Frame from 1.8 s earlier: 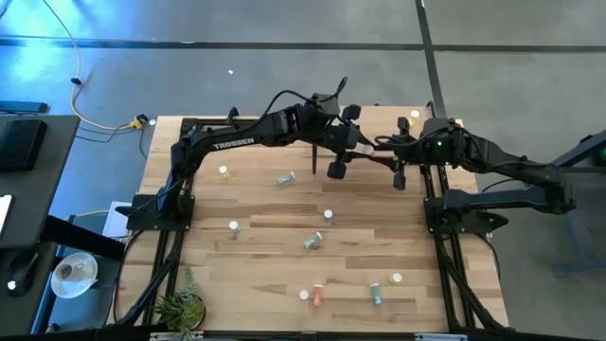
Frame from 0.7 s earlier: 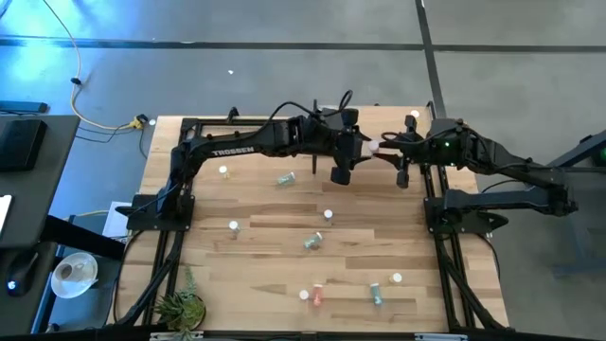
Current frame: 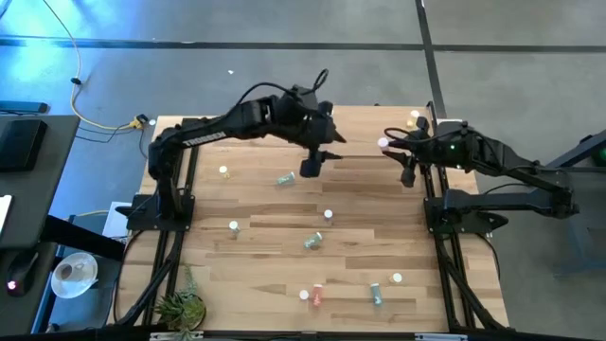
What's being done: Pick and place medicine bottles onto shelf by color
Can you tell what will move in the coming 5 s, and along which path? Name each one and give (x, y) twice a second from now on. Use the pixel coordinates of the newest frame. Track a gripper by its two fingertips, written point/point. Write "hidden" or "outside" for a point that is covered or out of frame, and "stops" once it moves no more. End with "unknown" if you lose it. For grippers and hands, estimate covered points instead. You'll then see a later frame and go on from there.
red medicine bottle: (383, 146) (372, 156) (368, 140) (364, 128) (357, 118) stops
robot's left gripper: (344, 146)/(341, 160) (333, 151)/(332, 165) (317, 154)/(316, 168) (303, 143)/(303, 156) (299, 135)/(301, 148) (299, 134)/(300, 147) (299, 134)/(300, 147) (299, 134)/(300, 147) (299, 134)/(300, 147) (299, 134)/(300, 147) (296, 139)/(297, 152)
robot's right gripper: (383, 152)/(384, 147) (370, 162)/(371, 157) (362, 145)/(365, 141) (358, 130)/(362, 128) (349, 119)/(353, 117) (350, 117)/(354, 116) (350, 119)/(354, 117) (350, 121)/(355, 119) (349, 122)/(357, 119) (348, 120)/(357, 116) (349, 118)/(357, 113)

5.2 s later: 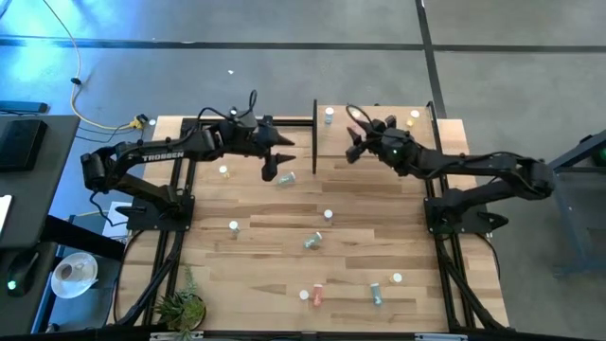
green medicine bottle: (286, 179) (286, 179) (286, 179) (286, 179) (286, 179) (286, 179) (286, 179) (287, 180) (296, 189) (308, 191) (320, 193)
robot's left gripper: (294, 146)/(295, 158) (286, 164)/(289, 176) (283, 164)/(287, 175) (282, 168)/(286, 178) (280, 174)/(284, 183) (281, 174)/(285, 184) (281, 177)/(285, 185) (284, 184)/(285, 188) (294, 192)/(294, 196) (318, 199)/(317, 204) (329, 200)/(328, 206)
robot's right gripper: (347, 128)/(355, 122) (341, 159)/(346, 151) (340, 169)/(345, 160) (341, 169)/(345, 160) (341, 169)/(345, 160) (341, 169)/(345, 160) (341, 169)/(345, 160) (341, 169)/(345, 160) (338, 176)/(342, 167) (336, 185)/(338, 175) (333, 199)/(333, 185)

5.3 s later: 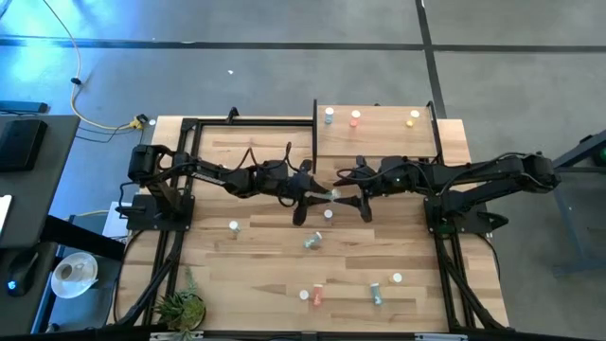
green medicine bottle: (328, 194) (329, 192) (329, 192) (334, 183) (345, 166) (378, 120) (392, 110) hidden hidden hidden hidden
robot's right gripper: (334, 200)/(333, 186) (334, 197)/(333, 186) (334, 195)/(333, 188) (334, 196)/(334, 189) (345, 170)/(347, 163) (381, 119)/(387, 114) (387, 112)/(393, 109) (385, 118)/(391, 115) (381, 123)/(387, 120) stops

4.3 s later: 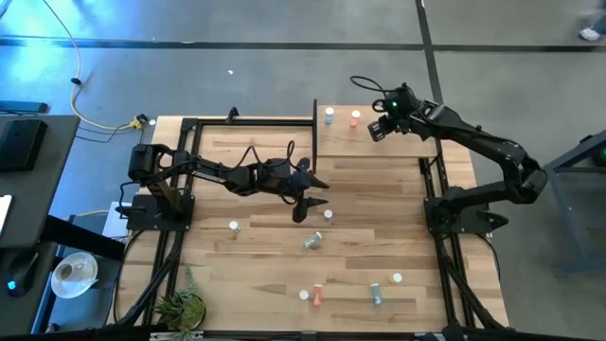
robot's left gripper: (328, 189)/(328, 202) (328, 189)/(328, 202) (328, 190)/(327, 203) (324, 192)/(324, 205) (311, 196)/(309, 209) (299, 203)/(300, 217) (288, 206)/(289, 219) (288, 209)/(289, 221) (293, 208)/(294, 220) stops
robot's right gripper: (381, 121)/(386, 118) (380, 123)/(388, 119) (380, 119)/(389, 114) (374, 133)/(382, 127) (363, 177)/(367, 169) (353, 206)/(355, 196) (348, 217)/(349, 207) (347, 214)/(348, 202) (337, 214)/(337, 201) (328, 219)/(328, 207) (325, 220)/(326, 208)

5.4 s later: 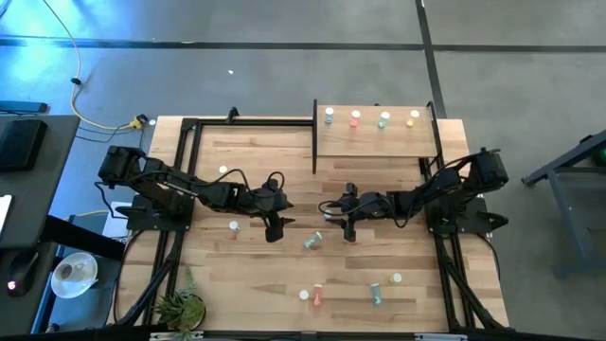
blue medicine bottle: (329, 217) (328, 216) (327, 215) (328, 206) (329, 181) (329, 145) (330, 133) stops
robot's left gripper: (293, 208)/(294, 220) (293, 208)/(294, 220) (292, 208)/(294, 220) (292, 208)/(294, 220) (292, 208)/(294, 220) (292, 208)/(294, 221) (293, 208)/(294, 221) (293, 208)/(294, 221) (293, 208)/(294, 221) (292, 208)/(293, 221) (274, 198)/(277, 211)
robot's right gripper: (325, 220)/(326, 208) (326, 219)/(327, 210) (326, 218)/(326, 211) (324, 208)/(325, 201) (327, 182)/(329, 175) (327, 143)/(329, 136) (329, 133)/(332, 127) (326, 134)/(329, 129) (327, 134)/(330, 128) (326, 134)/(332, 125) (329, 143)/(333, 132)

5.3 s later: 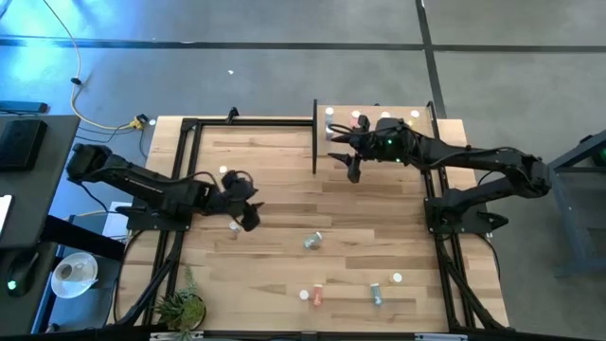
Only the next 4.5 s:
yellow medicine bottle: (224, 172) (224, 172) hidden hidden hidden hidden hidden hidden hidden (293, 204)
robot's left gripper: (258, 192)/(264, 203) (239, 189)/(248, 195) (226, 184)/(237, 188) (218, 178)/(230, 180) (218, 175)/(229, 177) (222, 173)/(230, 175) (226, 175)/(231, 176) (261, 179)/(264, 183) (293, 193)/(294, 198) (296, 204)/(297, 210)
robot's right gripper: (328, 153)/(331, 141) (328, 151)/(332, 139) (328, 151)/(332, 139) (328, 151)/(332, 139) (328, 151)/(332, 139) (328, 151)/(332, 139) (329, 152)/(332, 139) (326, 163)/(328, 150) (326, 190)/(325, 177) (314, 205)/(312, 192)

